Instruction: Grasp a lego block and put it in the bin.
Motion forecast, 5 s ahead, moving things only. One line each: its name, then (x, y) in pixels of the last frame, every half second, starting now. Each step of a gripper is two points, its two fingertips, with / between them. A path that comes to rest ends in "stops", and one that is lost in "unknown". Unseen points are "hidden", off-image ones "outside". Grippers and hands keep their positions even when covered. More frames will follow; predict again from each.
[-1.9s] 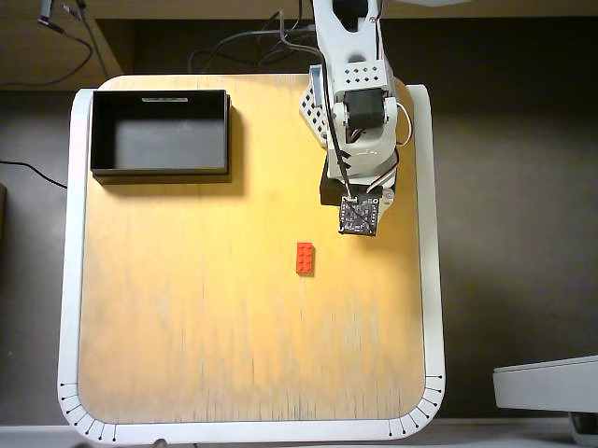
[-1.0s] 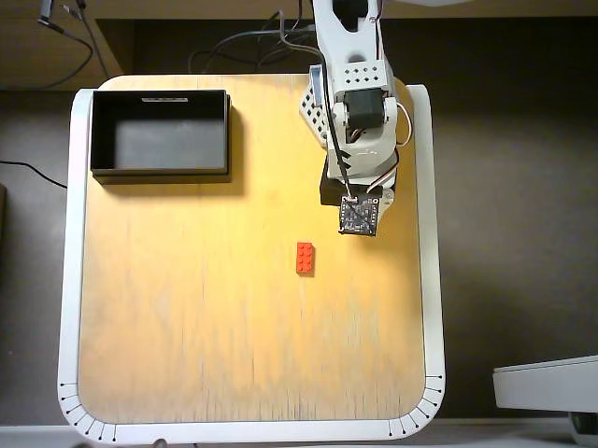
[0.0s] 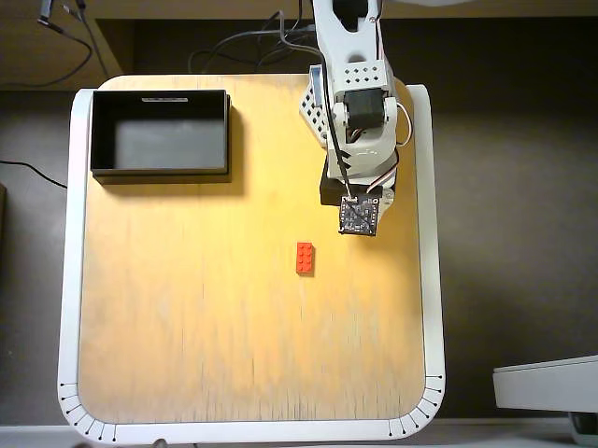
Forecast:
gripper: (392, 332)/(392, 332) (393, 331)/(393, 331) (374, 337)/(374, 337) (316, 371)/(315, 370) (249, 379)/(251, 369) (244, 383)/(249, 368) (230, 391)/(237, 376) (229, 393)/(236, 378) (228, 397)/(236, 381) (228, 397)/(231, 391) (203, 387)/(207, 382)

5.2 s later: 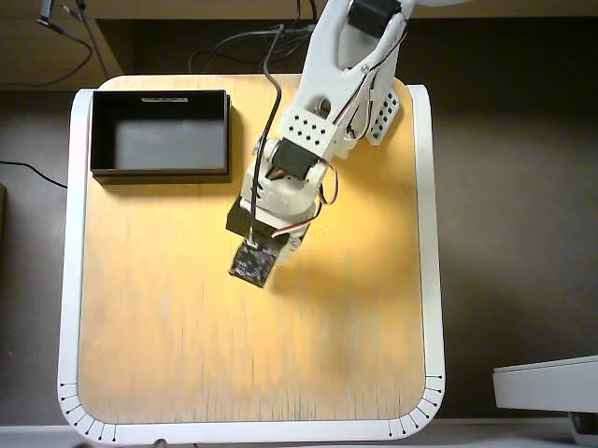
red lego block: hidden (194, 179) (199, 149) (197, 124) (177, 130) (167, 140) (175, 147) (175, 147) hidden (175, 147) (175, 147)
gripper: (175, 374)/(178, 369) (65, 262)/(68, 260) (12, 144)/(20, 146) outside/(3, 108) outside outside outside/(2, 128) outside/(3, 146) (46, 289)/(50, 281) (236, 331)/(236, 331) (427, 274)/(426, 274)

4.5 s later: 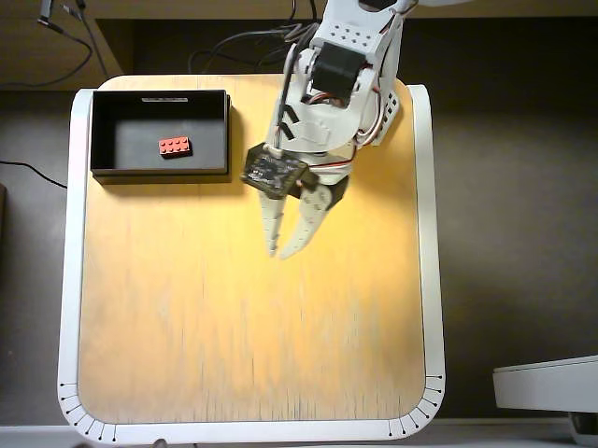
gripper: (236, 331)/(236, 331) (427, 274)/(426, 274) (422, 293)/(421, 294) (394, 330)/(394, 330) (388, 333)/(388, 333) (383, 332)/(382, 332) stops

